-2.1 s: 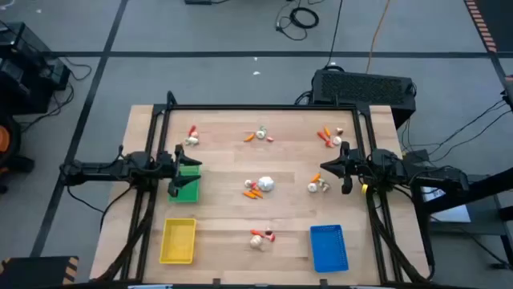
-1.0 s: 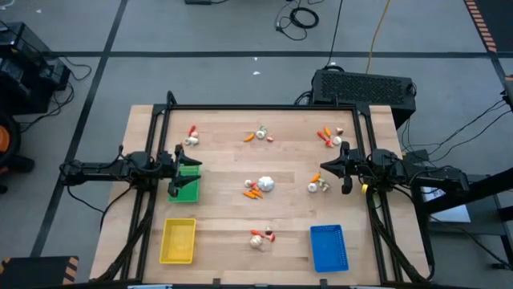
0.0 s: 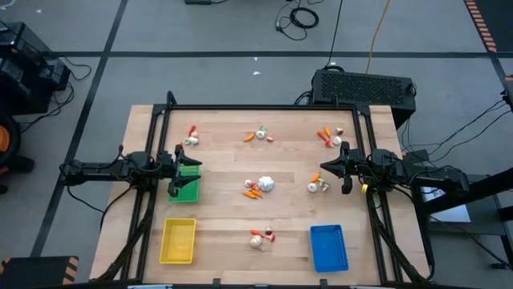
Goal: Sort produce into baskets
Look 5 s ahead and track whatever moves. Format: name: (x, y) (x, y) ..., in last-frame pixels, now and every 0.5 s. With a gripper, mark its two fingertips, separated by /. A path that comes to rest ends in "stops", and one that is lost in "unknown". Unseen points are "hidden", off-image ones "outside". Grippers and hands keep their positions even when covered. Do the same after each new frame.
robot's left gripper: (202, 164)/(201, 177) (202, 164)/(201, 177) (202, 164)/(201, 177) (202, 164)/(201, 177) (202, 164)/(201, 177) (202, 164)/(201, 177) (202, 164)/(201, 177) (201, 156)/(201, 168) (187, 139)/(188, 152) (182, 132)/(186, 146) (218, 131)/(222, 145)
robot's right gripper: (320, 166)/(320, 166) (320, 166)/(320, 166) (320, 166)/(320, 166) (320, 166)/(320, 166) (320, 166)/(320, 166) (320, 166)/(320, 166) (320, 166)/(320, 166) (320, 166)/(320, 166) (320, 160)/(320, 160) (319, 158)/(319, 157) (312, 158)/(312, 157)

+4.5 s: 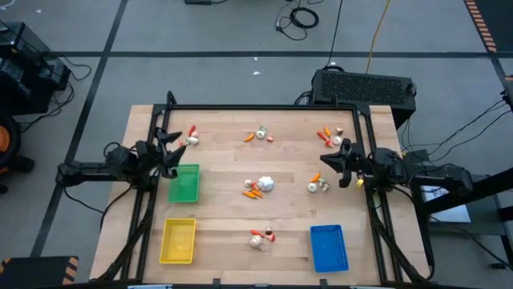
robot's left gripper: (182, 132)/(186, 146) (218, 131)/(222, 145) (231, 145)/(233, 158) (244, 180)/(242, 194) (247, 185)/(246, 199) (247, 182)/(247, 195) stops
robot's right gripper: (319, 158)/(319, 157) (312, 158)/(312, 157) (289, 186)/(289, 185) (296, 186)/(296, 186) (302, 184)/(304, 181) (309, 184)/(316, 177) (308, 186)/(314, 180) (309, 186)/(313, 182) (312, 186)/(312, 186) (301, 194)/(301, 194) (306, 226)/(306, 226)

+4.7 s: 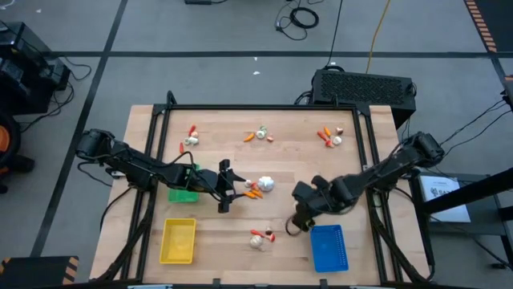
small white garlic bulb: hidden hidden hidden (323, 237) hidden (331, 248) stops
robot's left gripper: (246, 181)/(246, 194) (248, 178)/(248, 192) (248, 170)/(249, 184) (248, 170)/(249, 184) (248, 170)/(249, 184) (244, 176)/(245, 189) (232, 165)/(236, 177) (221, 151)/(227, 164) stops
robot's right gripper: (299, 206)/(299, 206) (311, 233)/(311, 233) (321, 237)/(321, 237) (326, 234)/(328, 233) (322, 235)/(326, 232) (297, 224)/(299, 220) (265, 191)/(266, 184) (256, 188)/(259, 176) (256, 190)/(259, 178) (262, 187)/(265, 177) (263, 185)/(264, 180)

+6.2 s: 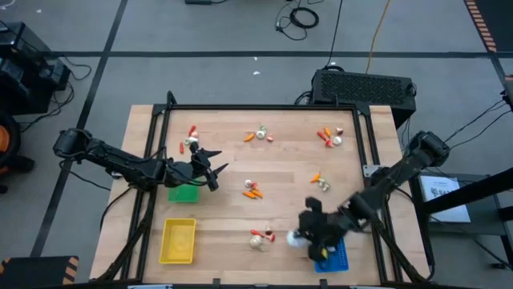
large white garlic bulb: (296, 238) (308, 238) (320, 237) (327, 241) stops
robot's left gripper: (222, 152)/(228, 163) (223, 152)/(229, 164) (223, 152)/(229, 164) (223, 152)/(229, 164) (223, 152)/(229, 164) (223, 152)/(229, 164) (223, 152)/(229, 164) (223, 152)/(229, 164) (225, 155)/(230, 167) (226, 165)/(229, 177) (226, 167)/(229, 180)
robot's right gripper: (294, 235)/(294, 235) (319, 240)/(319, 239) (321, 234)/(322, 231) (319, 233)/(321, 228) (309, 215)/(311, 210) (291, 199)/(293, 194) (270, 231)/(271, 225) (261, 257)/(261, 251) (261, 257)/(263, 251) (257, 256)/(263, 246) (257, 253)/(262, 244)

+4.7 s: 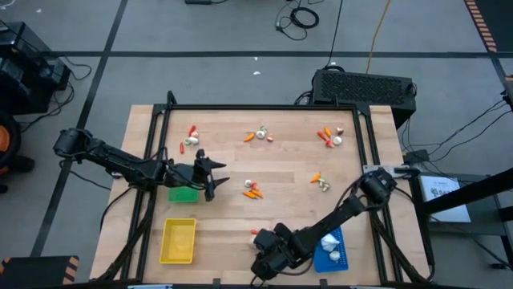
pinkish white garlic bulb: (256, 242) (256, 242) (255, 242) (256, 241) (258, 240) hidden hidden hidden hidden hidden (324, 256)
robot's left gripper: (226, 166)/(229, 179) (225, 168)/(228, 180) (225, 168)/(229, 180) (225, 167)/(228, 180) (225, 167)/(228, 180) (225, 167)/(228, 180) (226, 168)/(229, 180) (230, 170)/(233, 182) (234, 176)/(236, 188) (231, 181)/(230, 194) (215, 173)/(214, 187)
robot's right gripper: (256, 255)/(262, 246) (257, 253)/(263, 244) (256, 254)/(262, 244) (259, 249)/(261, 247) (257, 251)/(257, 251) (292, 241)/(292, 240) (304, 255)/(304, 255) (329, 239)/(329, 239) (331, 248)/(331, 248) (334, 259)/(338, 254) (327, 255)/(332, 249)

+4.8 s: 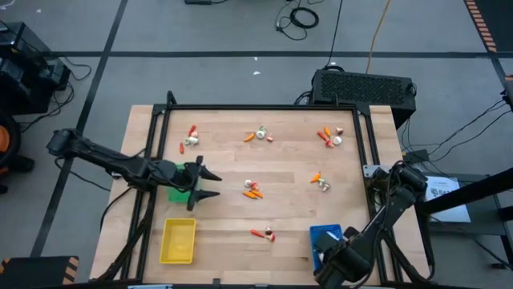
robot's left gripper: (221, 180)/(219, 194) (213, 167)/(213, 181) (212, 154)/(215, 166) (217, 162)/(219, 175) stops
robot's right gripper: (334, 260)/(338, 254) (311, 239)/(315, 233) (274, 180)/(277, 174) (265, 125)/(270, 123) (256, 129)/(261, 128) (258, 133)/(263, 131) (256, 132)/(261, 131) (259, 133)/(261, 132) (258, 135)/(258, 134) (267, 143)/(267, 143) (274, 184)/(274, 184)

